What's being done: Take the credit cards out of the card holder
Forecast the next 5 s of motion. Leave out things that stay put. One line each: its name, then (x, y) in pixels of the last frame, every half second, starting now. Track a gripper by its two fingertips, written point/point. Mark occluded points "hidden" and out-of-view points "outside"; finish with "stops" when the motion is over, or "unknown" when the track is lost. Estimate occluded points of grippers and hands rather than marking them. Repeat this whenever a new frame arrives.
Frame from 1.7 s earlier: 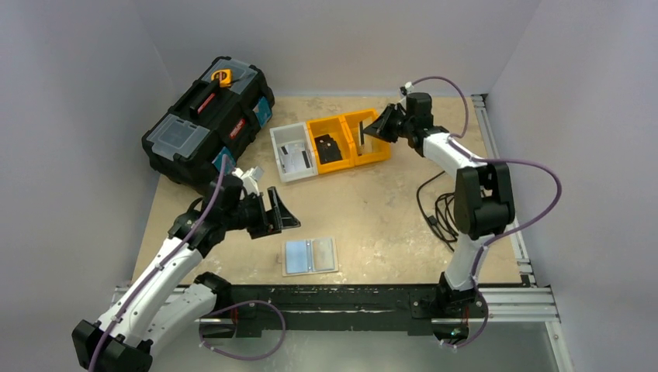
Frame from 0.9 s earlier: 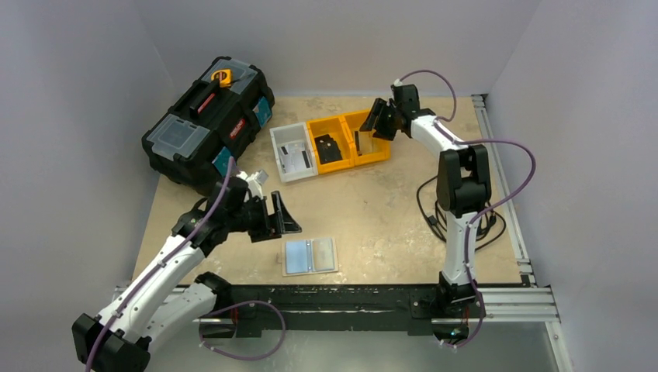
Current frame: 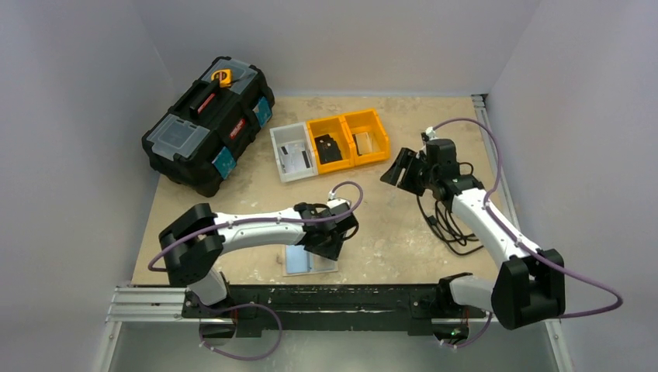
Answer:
robot's left gripper: (321, 252)/(333, 256) (323, 255)/(329, 257) (324, 255)/(324, 255) (320, 250)/(320, 250) (317, 250)/(320, 250) (290, 246)/(297, 246) (292, 250)/(298, 250) (309, 254)/(314, 253) stops
robot's right gripper: (382, 178)/(396, 184) (382, 196)/(396, 202) (363, 217)/(373, 219) (340, 235)/(341, 235) (321, 247)/(323, 247) (302, 253)/(303, 253) (298, 256)/(300, 256) (319, 245)/(325, 245) (329, 246)/(333, 246) (330, 249)/(331, 249) (329, 249)/(329, 249)

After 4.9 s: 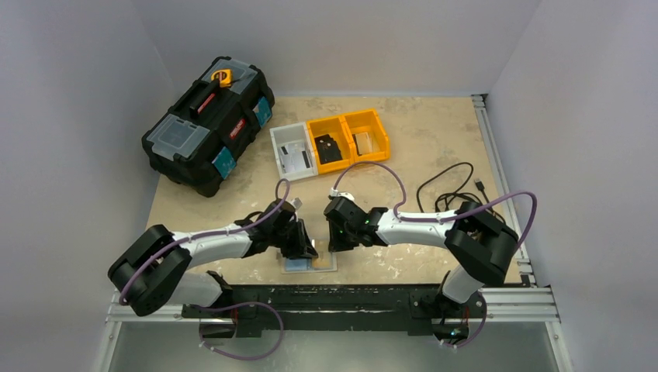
gold credit card: (321, 255) (319, 255) (318, 255) (315, 254) (311, 254) (307, 254) (306, 254) (308, 254) (306, 254) (302, 254) (297, 254)
robot's left gripper: (314, 255)/(316, 255) (310, 257)/(312, 256) (310, 256)/(311, 255) (310, 255)/(310, 255) (304, 254)/(304, 254) (300, 255)/(300, 255) (298, 256)/(299, 255) (300, 255)/(302, 254) (301, 255)/(301, 255) (293, 256)/(293, 256) (289, 255)/(289, 255)

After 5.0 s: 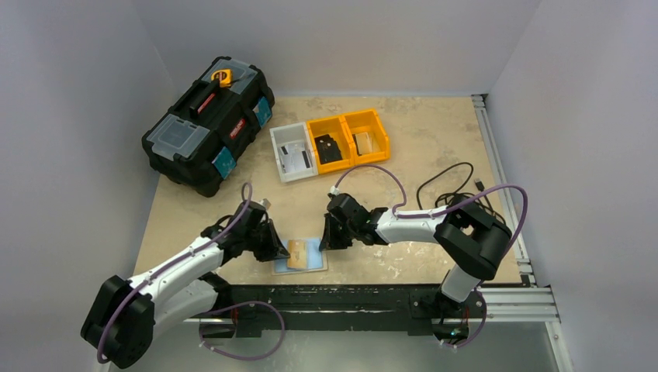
gold credit card: (297, 254) (292, 249) (290, 242) (300, 221) (314, 207) (319, 201) (332, 184) (363, 135) (369, 138) (363, 143) (363, 143)
robot's left gripper: (288, 255)/(288, 255) (283, 253)/(283, 253) (283, 240)/(283, 240) (292, 223)/(292, 223) (305, 208)/(305, 208) (310, 205)/(310, 205) (299, 218)/(310, 207) (287, 228)/(302, 219) (282, 232)/(298, 223) (283, 233)/(299, 224) (293, 246)/(311, 242)
robot's right gripper: (322, 248)/(322, 248) (322, 248)/(322, 248) (321, 239)/(321, 239) (313, 210)/(331, 212) (313, 204)/(324, 209) (316, 206)/(316, 206) (327, 191)/(327, 191) (359, 137)/(359, 137) (362, 131)/(362, 131) (361, 132)/(370, 135) (373, 129)/(385, 134)

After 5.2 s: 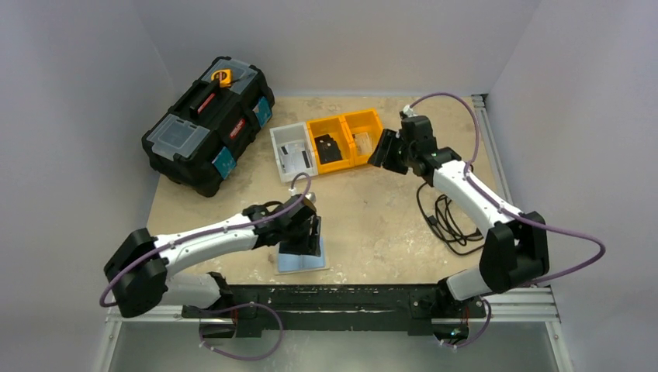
card holder with blue sleeves: (301, 254) (296, 252) (303, 250) (313, 249) (318, 249) (322, 249) (327, 247) (331, 245) (327, 246) (322, 248) (320, 249)
robot's left gripper: (302, 252)/(319, 253) (311, 252)/(325, 256) (316, 252)/(316, 252) (319, 243)/(319, 243) (318, 248)/(318, 248) (321, 241)/(321, 241) (312, 246)/(317, 245) (296, 245)/(304, 244) (296, 248)/(296, 248) (300, 248)/(300, 248) (302, 248)/(302, 248)
robot's right gripper: (370, 160)/(382, 163) (362, 191)/(374, 193) (356, 216)/(367, 218) (342, 234)/(354, 236) (339, 237)/(352, 240) (338, 242)/(344, 244) (342, 238)/(342, 238) (348, 234)/(348, 234) (341, 235)/(341, 235) (322, 239)/(328, 239) (310, 238)/(321, 239)

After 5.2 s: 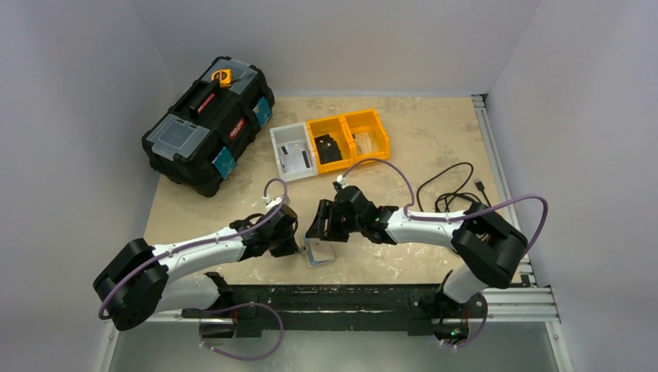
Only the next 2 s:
robot's left gripper: (298, 249)/(298, 249) (292, 251)/(292, 251) (292, 252)/(292, 252) (296, 231)/(298, 231) (268, 204)/(297, 202)
robot's right gripper: (307, 235)/(319, 237) (302, 234)/(314, 238) (300, 236)/(312, 240) (298, 213)/(312, 218) (321, 182)/(343, 185)

